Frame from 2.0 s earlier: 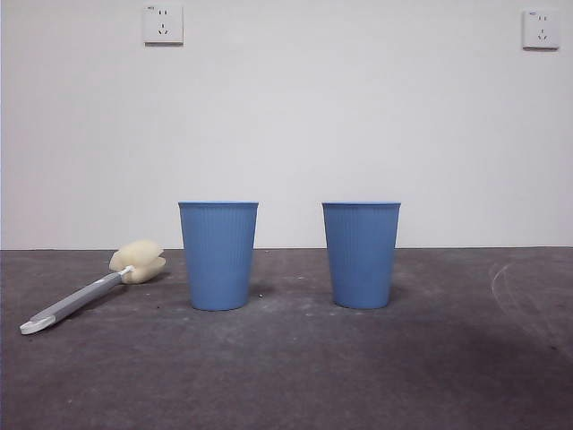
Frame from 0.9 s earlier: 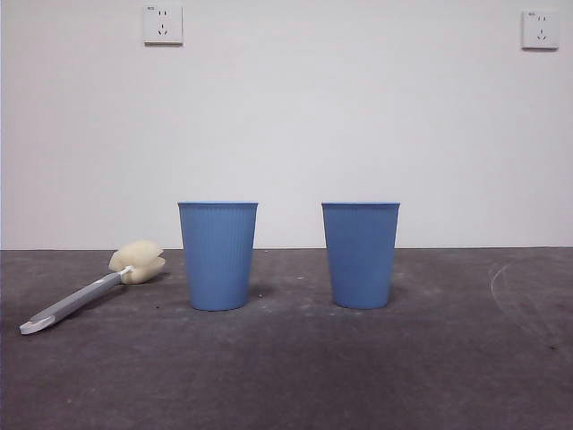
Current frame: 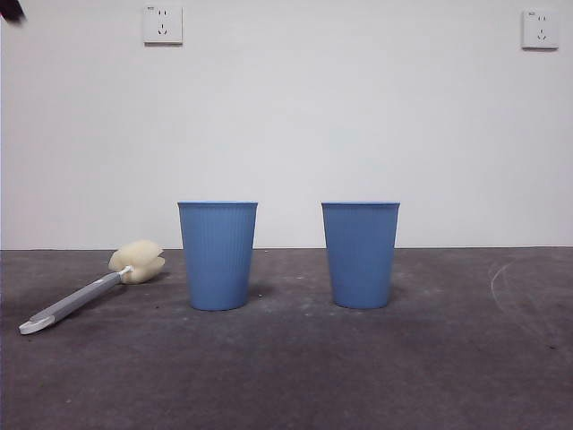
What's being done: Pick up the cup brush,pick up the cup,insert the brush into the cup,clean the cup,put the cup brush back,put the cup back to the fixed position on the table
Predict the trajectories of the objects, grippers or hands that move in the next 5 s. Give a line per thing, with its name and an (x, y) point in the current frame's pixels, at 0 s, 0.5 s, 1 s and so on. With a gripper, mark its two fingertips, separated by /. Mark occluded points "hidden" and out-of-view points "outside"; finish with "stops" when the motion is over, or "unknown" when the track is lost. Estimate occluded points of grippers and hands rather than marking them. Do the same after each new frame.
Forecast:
sponge cup brush with grey handle: (101, 285) (101, 285) (101, 285) (101, 285) (101, 285) (101, 285) (106, 267) (100, 113) (67, 13) (67, 0) (68, 0)
left gripper: (0, 25)/(18, 22) (22, 227)/(97, 225) (24, 285)/(105, 285) (20, 297)/(104, 302) (20, 298)/(108, 299) (19, 313)/(102, 317) (43, 293)/(74, 299) (24, 139)/(43, 142) outside outside outside
right gripper: outside outside outside outside outside outside outside outside (376, 209)/(447, 224) (349, 253)/(420, 262) (328, 269)/(391, 276)

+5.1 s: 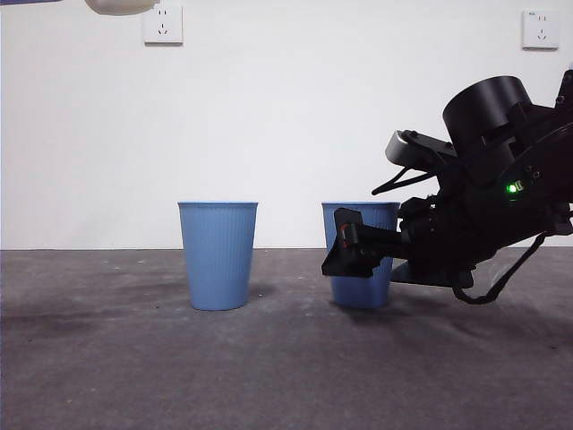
sponge cup brush with grey handle: (68, 0) (70, 1) (120, 50) (186, 115) (234, 171) (236, 201) (166, 147) (181, 146) (260, 185) (255, 180) (188, 107)
blue ribbed plastic cup: (361, 254) (355, 249) (400, 214) (463, 167) (442, 180) (402, 207) (447, 183) (458, 177) (431, 176) (413, 172) (397, 161)
left gripper: outside outside outside outside (54, 198)/(72, 192) (51, 206)/(69, 199) (0, 141)/(0, 137) (6, 141)/(7, 136) (83, 211)/(99, 204) (84, 200)/(99, 193) (17, 120)/(35, 113)
right gripper: (324, 271)/(385, 277) (323, 268)/(374, 275) (391, 245)/(427, 241) (490, 213)/(503, 188) (489, 231)/(495, 207) (453, 261)/(448, 236) (494, 232)/(493, 210) (497, 222)/(498, 201) (470, 224)/(474, 202) (450, 221)/(454, 198) (422, 211)/(437, 186)

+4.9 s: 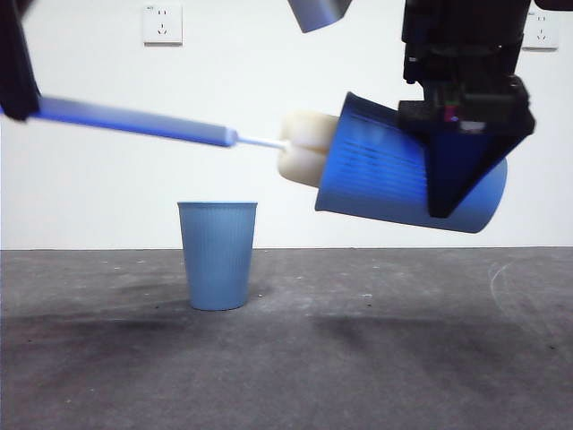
sponge cup brush with grey handle: (206, 133) (145, 39) (86, 95) (89, 218) (129, 265) (142, 279) (138, 283) stops
blue ribbed plastic cup: (409, 166) (367, 150) (348, 54) (340, 0) (347, 0) (352, 0) (348, 0) (379, 82) (368, 235) (345, 245) (347, 252)
left gripper: (17, 120)/(35, 113) outside (0, 157)/(20, 155) (36, 228)/(55, 229) (81, 285)/(101, 289) (97, 305)/(118, 309) (65, 314)/(139, 300) (54, 145)/(123, 114) (28, 122)/(96, 88) stops
right gripper: (439, 216)/(448, 193) (379, 200)/(409, 169) (330, 79)/(386, 68) outside outside outside outside (349, 118)/(410, 121) (342, 261)/(394, 261) (321, 269)/(371, 267) (320, 274)/(370, 270)

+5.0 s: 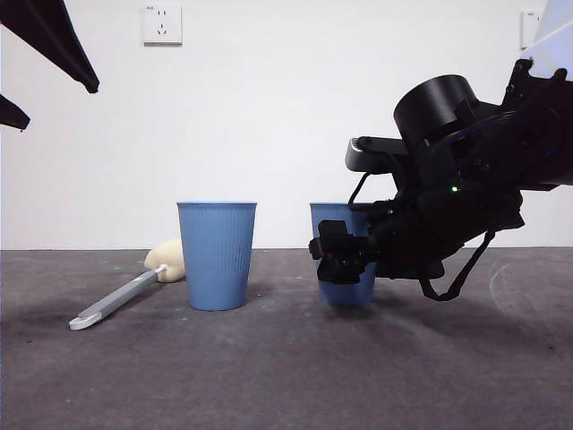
left gripper: (27, 123)/(95, 90) (21, 131)/(90, 98) (18, 135)/(86, 103) (50, 129)/(81, 104) (67, 118)/(76, 109) (37, 70)/(43, 64) outside outside outside outside outside
right gripper: (320, 274)/(370, 271) (330, 305)/(396, 296) (377, 299)/(451, 290) outside outside outside outside outside outside outside outside

